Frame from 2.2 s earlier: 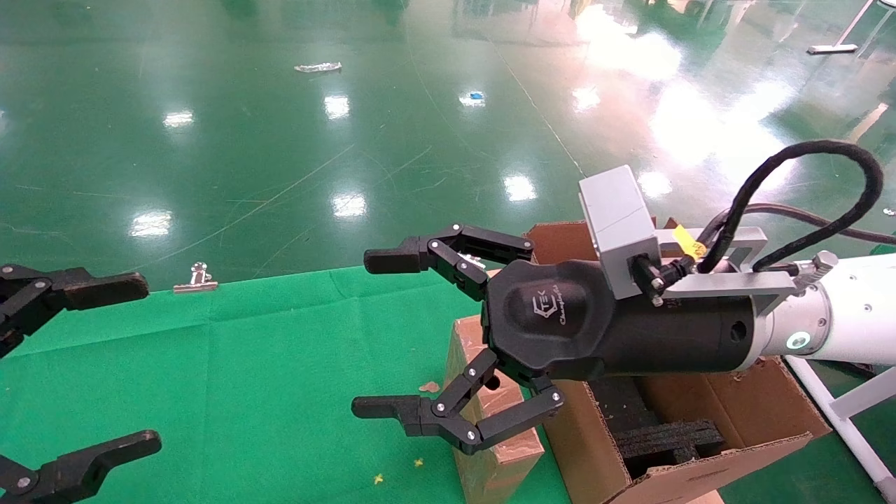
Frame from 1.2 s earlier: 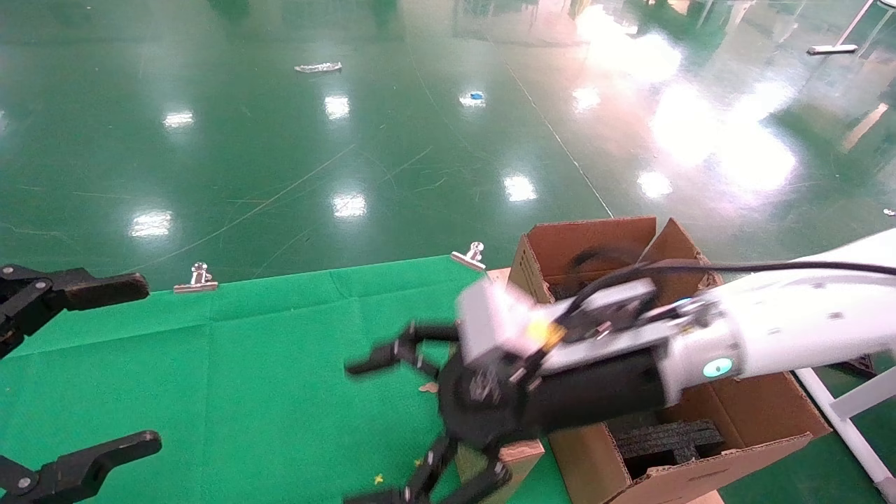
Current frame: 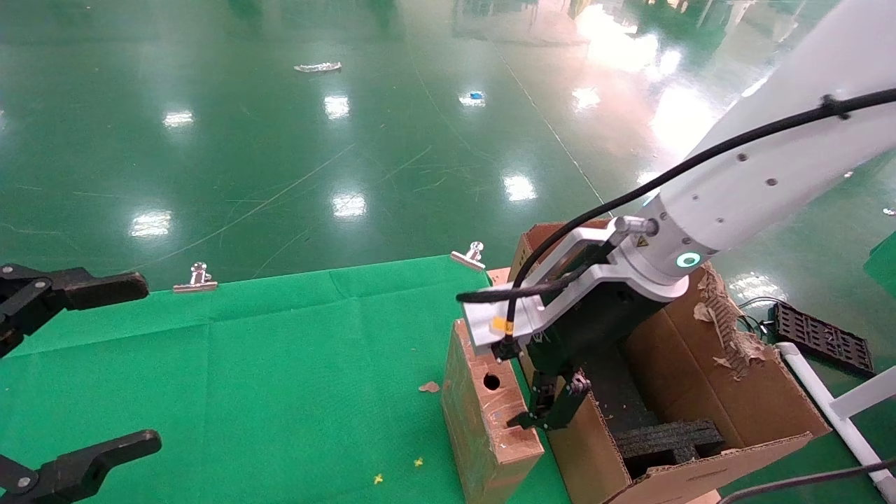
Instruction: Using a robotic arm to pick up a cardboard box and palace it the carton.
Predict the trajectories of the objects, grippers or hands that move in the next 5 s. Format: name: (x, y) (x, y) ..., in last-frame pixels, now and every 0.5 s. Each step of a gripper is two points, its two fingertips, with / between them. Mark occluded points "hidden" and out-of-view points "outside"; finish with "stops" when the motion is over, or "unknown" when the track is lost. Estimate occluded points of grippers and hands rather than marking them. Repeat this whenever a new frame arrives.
small brown cardboard box: (487, 412) (487, 412) (487, 412) (490, 411) (495, 410) (500, 409) (490, 344) (564, 280) (694, 217) (703, 316) (696, 340)
robot's left gripper: outside/(32, 354) outside/(32, 354) outside/(32, 354) outside/(32, 354) outside/(32, 354) (44, 503)/(39, 358) (66, 468)/(61, 375) (77, 433)/(75, 400) (78, 420)/(77, 411) (78, 428)/(76, 404) (70, 459)/(65, 380)
robot's right gripper: (503, 426)/(480, 357) (518, 418)/(499, 351) (495, 393)/(518, 340) (479, 411)/(515, 370) (484, 425)/(519, 384) (492, 427)/(521, 392) (491, 379)/(507, 361) (558, 193)/(568, 187) (678, 225)/(688, 221) (703, 301)/(713, 298) (702, 338)/(712, 335)

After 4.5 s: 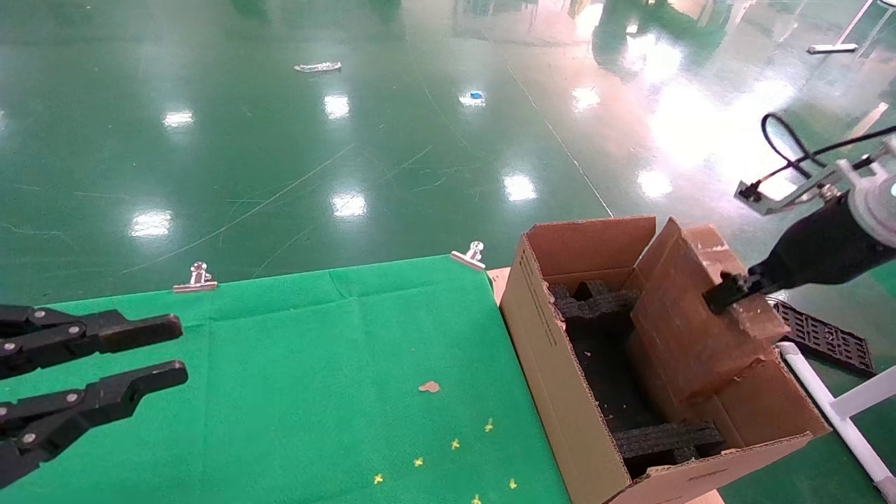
small brown cardboard box: (703, 316) (696, 340) (681, 354) (670, 359) (671, 361) (663, 369) (648, 375) stops
robot's left gripper: (78, 428)/(76, 404) (70, 459)/(65, 380) (49, 497)/(44, 361) outside/(33, 354) stops
robot's right gripper: (703, 301)/(713, 298) (702, 338)/(712, 335) (678, 358)/(687, 355) (667, 367)/(675, 365) (670, 368)/(684, 364) (663, 363)/(691, 355) (646, 284)/(685, 272) (652, 167)/(695, 151) (572, 177)/(606, 156) (478, 222)/(504, 189) (415, 275)/(434, 221)

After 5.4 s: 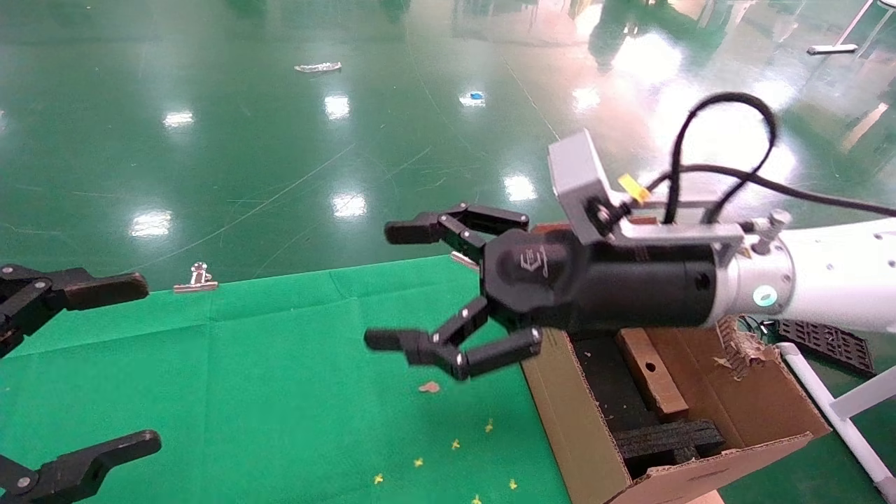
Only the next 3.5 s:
robot's right gripper: (384, 338)/(396, 256) (373, 420)/(376, 301) (374, 412)/(377, 296) stops

